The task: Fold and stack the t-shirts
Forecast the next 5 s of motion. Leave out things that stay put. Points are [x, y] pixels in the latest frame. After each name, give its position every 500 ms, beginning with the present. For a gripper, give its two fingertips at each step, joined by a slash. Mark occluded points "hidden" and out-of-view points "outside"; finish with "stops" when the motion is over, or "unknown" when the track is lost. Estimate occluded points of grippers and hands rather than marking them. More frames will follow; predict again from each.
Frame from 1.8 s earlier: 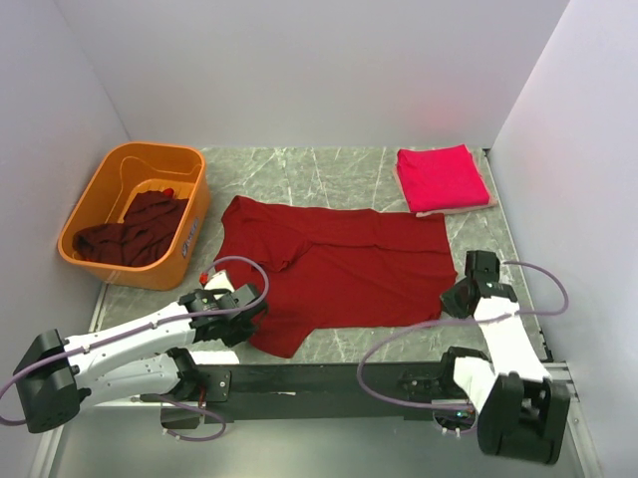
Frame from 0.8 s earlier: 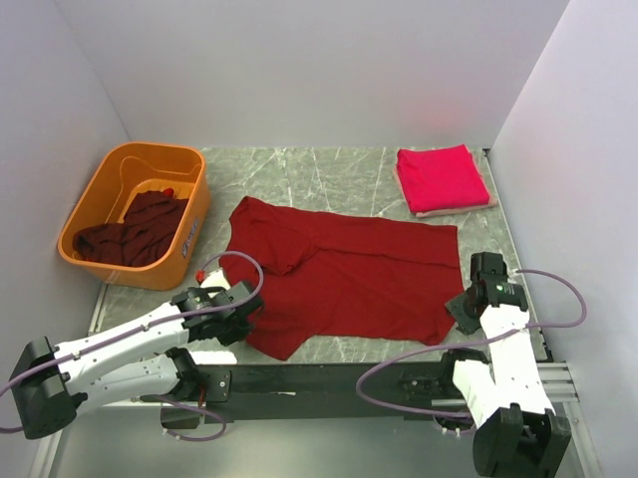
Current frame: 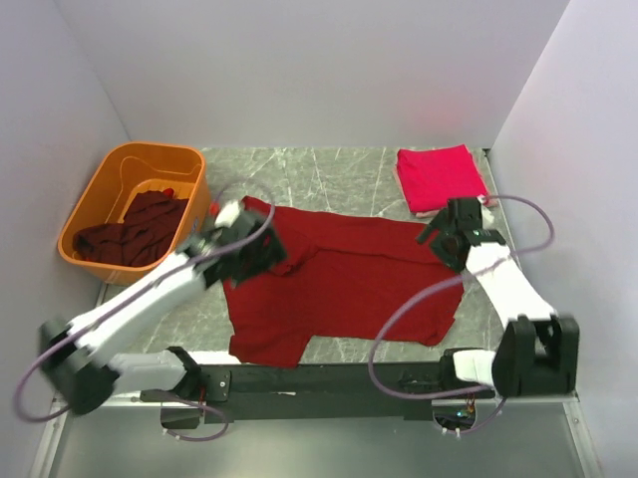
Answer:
dark red t-shirt: [335, 278] [333, 278] [326, 271] stops
robot's left gripper: [252, 274]/[284, 256] [254, 219]/[281, 204] [241, 216]/[265, 200] [241, 216]/[266, 200] [252, 220]/[278, 206] [256, 228]/[281, 213] [254, 227]/[279, 212] [237, 225]/[265, 208] [241, 324]/[273, 312] [241, 360]/[259, 353] [249, 361]/[249, 360]
robot's right gripper: [422, 243]/[445, 263] [406, 228]/[429, 240] [400, 220]/[423, 230] [398, 226]/[423, 234] [391, 278]/[418, 288] [416, 288]/[441, 304] [439, 286]/[462, 308] [440, 260]/[463, 281] [434, 260]/[458, 279] [434, 261]/[458, 280] [425, 276]/[448, 294]

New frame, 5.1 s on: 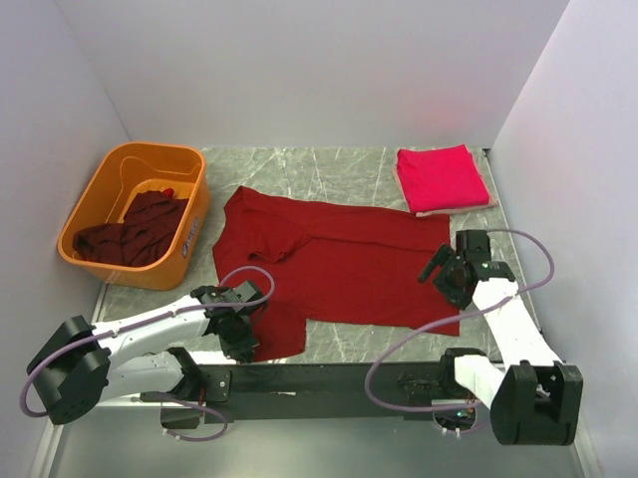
dark red t-shirt: [327, 270] [328, 268] [328, 267] [330, 265] [333, 260] [335, 251] [334, 244] [333, 240] stops
robot's left gripper: [250, 359]/[250, 359] [253, 343]/[253, 343] [260, 333]/[260, 333] [262, 322]/[262, 322] [267, 296]/[267, 296] [260, 258]/[260, 258] [253, 225]/[253, 225] [253, 207]/[253, 207] [245, 191]/[274, 184] [266, 216]/[293, 208] [270, 216]/[297, 208]
robot's right gripper: [421, 281]/[445, 300] [421, 311]/[442, 333] [425, 317]/[437, 332] [431, 324]/[431, 324] [434, 306]/[434, 306] [433, 285]/[433, 285] [432, 268]/[432, 268] [428, 257]/[428, 257] [417, 228]/[437, 243] [386, 212]/[412, 223] [364, 226]/[389, 234]

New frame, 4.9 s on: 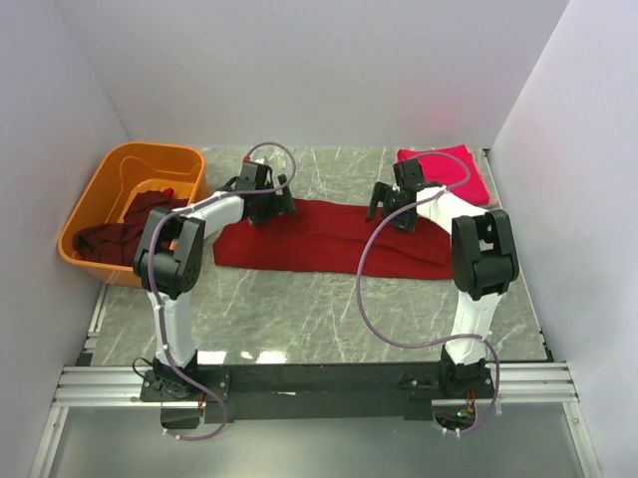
dark red t-shirt: [331, 238] [332, 246] [314, 260] [314, 260] [314, 260] [309, 258] [304, 251] stops
robot's left gripper: [269, 219]/[296, 211] [281, 198]/[307, 191] [293, 187]/[317, 181] [292, 181]/[316, 176] [275, 195]/[302, 189] [273, 200]/[300, 193] [298, 177]/[321, 172] [266, 169]/[294, 160] [221, 262]/[248, 244] [216, 263]/[242, 243] [214, 265]/[241, 245]
robot's right gripper: [367, 221]/[392, 230] [348, 261]/[373, 266] [298, 308]/[321, 305] [315, 265]/[344, 263] [332, 274]/[360, 274] [330, 299]/[355, 296] [318, 315]/[341, 306] [284, 304]/[309, 287] [284, 324]/[308, 303] [289, 326]/[314, 306] [317, 325]/[344, 308]

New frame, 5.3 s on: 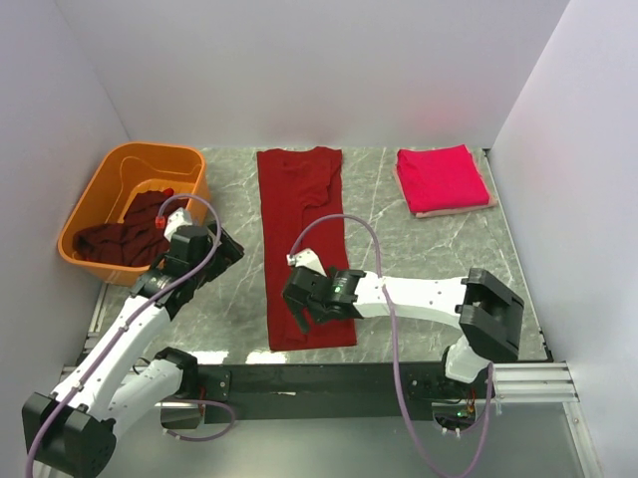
robot's left gripper: [214, 267]/[241, 247] [214, 270]/[240, 250] [215, 271]/[241, 250] [216, 272]/[243, 251] [225, 284]/[252, 265] [256, 320]/[285, 310] [264, 344]/[283, 338] [277, 341]/[277, 341] [266, 348]/[266, 348] [264, 349]/[264, 349] [272, 294]/[272, 294]
robot's right gripper: [306, 321]/[335, 304] [280, 331]/[306, 311] [292, 334]/[318, 313] [309, 328]/[338, 314] [320, 331]/[351, 321] [332, 327]/[364, 322] [336, 334]/[359, 333] [347, 338]/[347, 338] [351, 349]/[351, 349] [348, 347]/[348, 347] [336, 290]/[336, 290]

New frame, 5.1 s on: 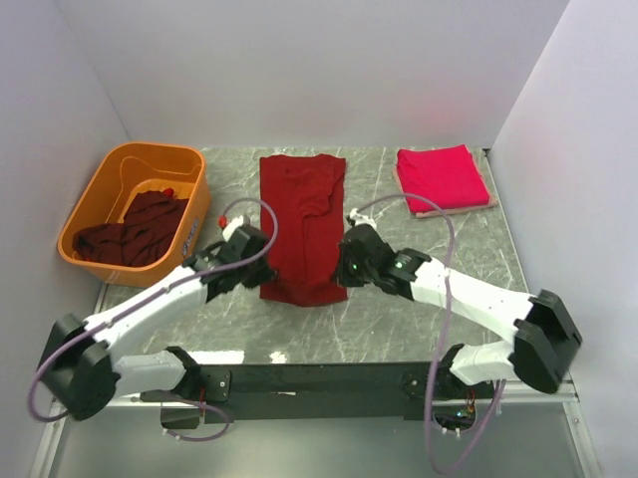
dark red t-shirt: [303, 232] [303, 223] [303, 218] [302, 216] [302, 216] [302, 216] [302, 216] [302, 224] [304, 264] [303, 257] [305, 242]
robot's left gripper: [273, 274]/[273, 274] [272, 229]/[272, 229] [271, 224]/[271, 224] [265, 223]/[271, 220] [250, 220]/[278, 205] [247, 272]/[274, 258] [257, 273]/[268, 267] [264, 270]/[264, 270] [261, 328]/[261, 328] [259, 305]/[259, 305] [261, 255]/[261, 255]
robot's right gripper: [334, 277]/[334, 277] [332, 235]/[332, 235] [333, 226]/[333, 226] [333, 223]/[333, 223] [324, 220]/[345, 224] [332, 265]/[353, 268] [337, 272]/[347, 274] [338, 279]/[338, 279] [346, 331]/[346, 331] [350, 291]/[350, 291] [357, 251]/[357, 251]

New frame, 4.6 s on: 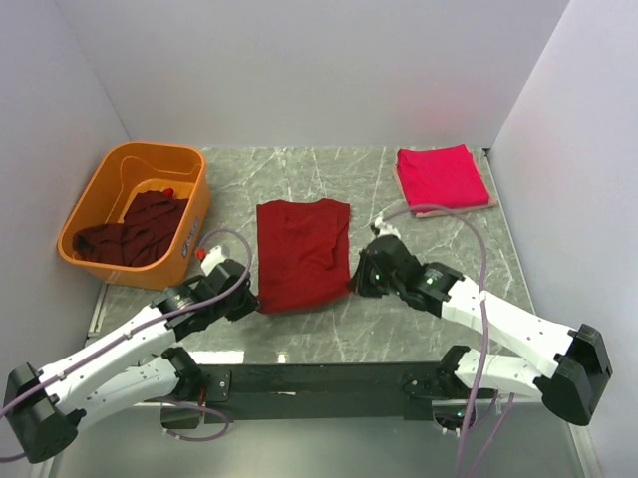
dark red t-shirt: [303, 255] [305, 240] [303, 233] [303, 230] [303, 229] [303, 229] [306, 228] [325, 222] [370, 201] [407, 181] [419, 167]
robot's left gripper: [259, 302]/[259, 302] [261, 252]/[261, 252] [256, 216]/[256, 216] [260, 206]/[264, 204] [245, 201]/[271, 185] [240, 230]/[266, 215] [224, 240]/[251, 223] [217, 239]/[244, 220] [213, 232]/[240, 213] stops
robot's right gripper: [350, 286]/[350, 286] [357, 249]/[357, 249] [350, 214]/[350, 214] [345, 203]/[345, 203] [338, 199]/[355, 202] [334, 224]/[350, 227] [332, 233]/[344, 235] [351, 221]/[351, 221] [400, 186]/[400, 186] [430, 157]/[430, 157] [433, 132]/[433, 132]

